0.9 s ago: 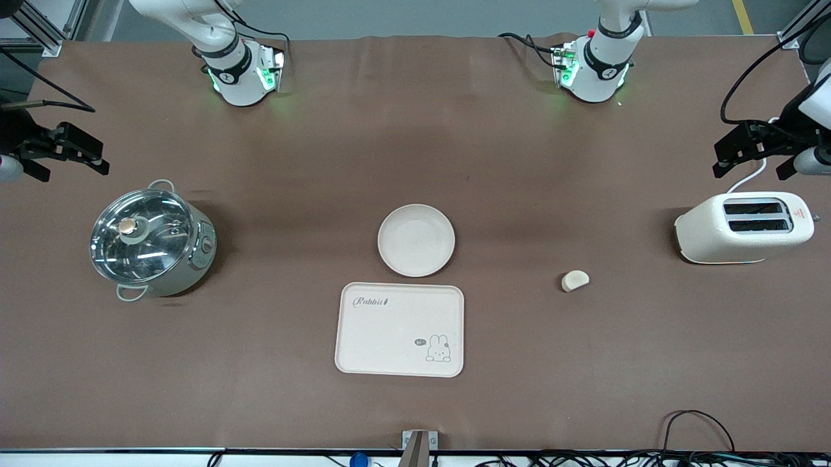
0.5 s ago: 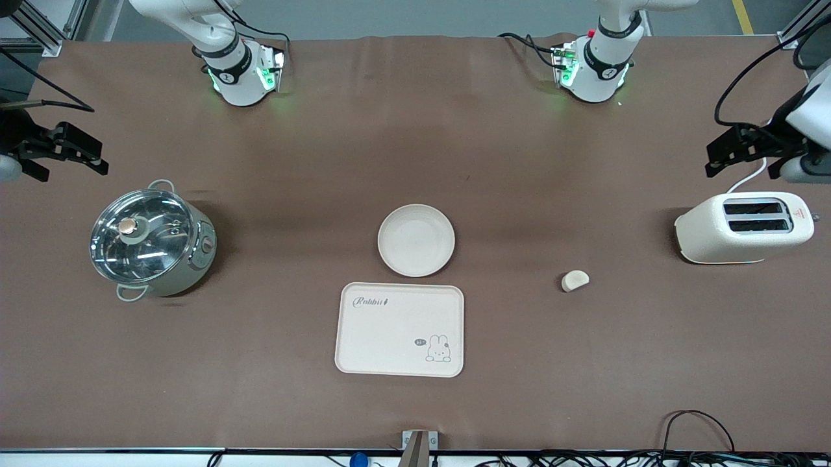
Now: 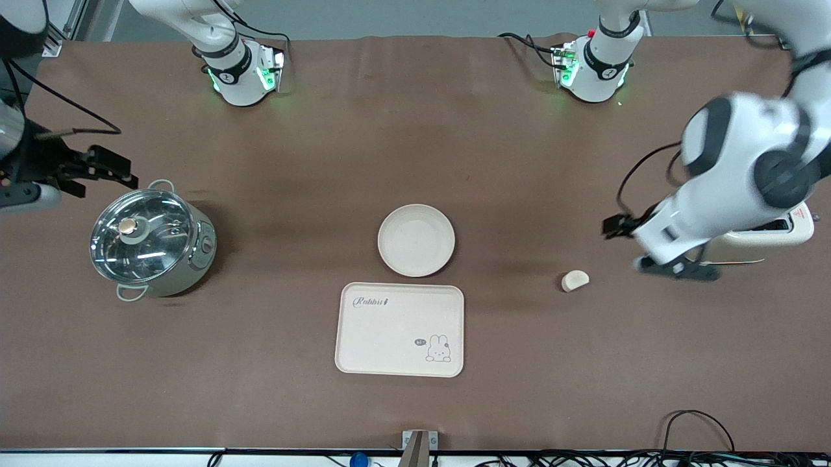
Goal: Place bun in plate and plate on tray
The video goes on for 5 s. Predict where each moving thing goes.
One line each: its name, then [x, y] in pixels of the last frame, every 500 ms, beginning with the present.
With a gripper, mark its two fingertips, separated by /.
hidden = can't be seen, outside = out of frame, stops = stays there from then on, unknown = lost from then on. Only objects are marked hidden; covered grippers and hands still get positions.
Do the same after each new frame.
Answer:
small white bun: [575, 280] [574, 280] [552, 277] [530, 275] hidden hidden [421, 244] stops
robot's left gripper: [609, 236]/[653, 242] [562, 277]/[598, 283] [559, 277]/[583, 281] [547, 277]/[553, 278] [447, 245]/[452, 244] [406, 241]/[429, 233] [465, 255]/[502, 248] [592, 252]/[640, 250] [672, 197]/[727, 199] [688, 195]/[746, 199] [684, 189]/[743, 193]
robot's right gripper: [87, 193]/[135, 185] [140, 225]/[184, 216] [199, 233]/[237, 222] [226, 234]/[260, 223] [259, 233]/[292, 220] [288, 243]/[318, 232] [334, 246]/[362, 238] [364, 250]/[389, 242] [370, 252]/[393, 245] [377, 249]/[390, 245] [381, 247]/[384, 246]

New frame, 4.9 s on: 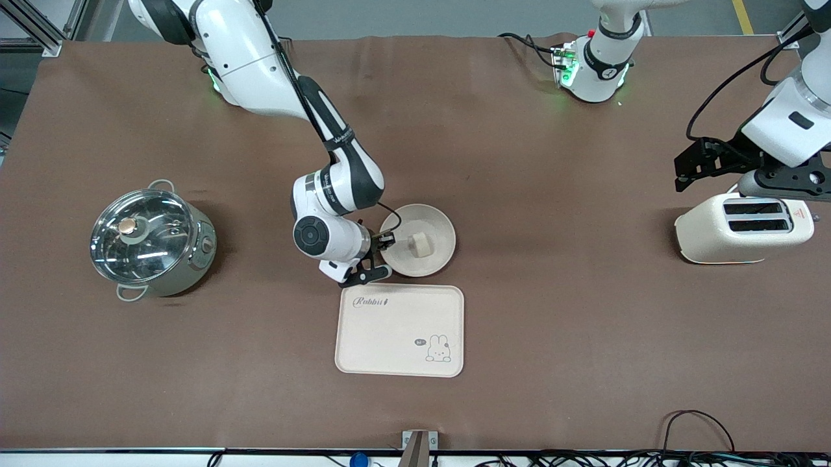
small white bun: [422, 244] [423, 245] [426, 250] [417, 280] [410, 313] [409, 332] [403, 337] stops
round cream plate: [418, 240] [420, 241] [425, 245] [415, 274] [407, 307] [408, 326] [400, 330] stops
robot's left gripper: [679, 190]/[738, 195] [703, 192]/[762, 194] [707, 195]/[766, 196] [709, 196]/[768, 196] [711, 197]/[770, 197] [711, 197]/[770, 197] [706, 196]/[763, 197] stops
robot's right gripper: [380, 247]/[385, 246] [383, 247]/[384, 246] [388, 245]/[389, 244] [382, 269]/[384, 269] [367, 300]/[369, 300] [371, 317]/[372, 317] [363, 320]/[365, 321] [359, 315]/[368, 316] [317, 320]/[351, 319] [232, 302]/[275, 300] [153, 264]/[201, 260]

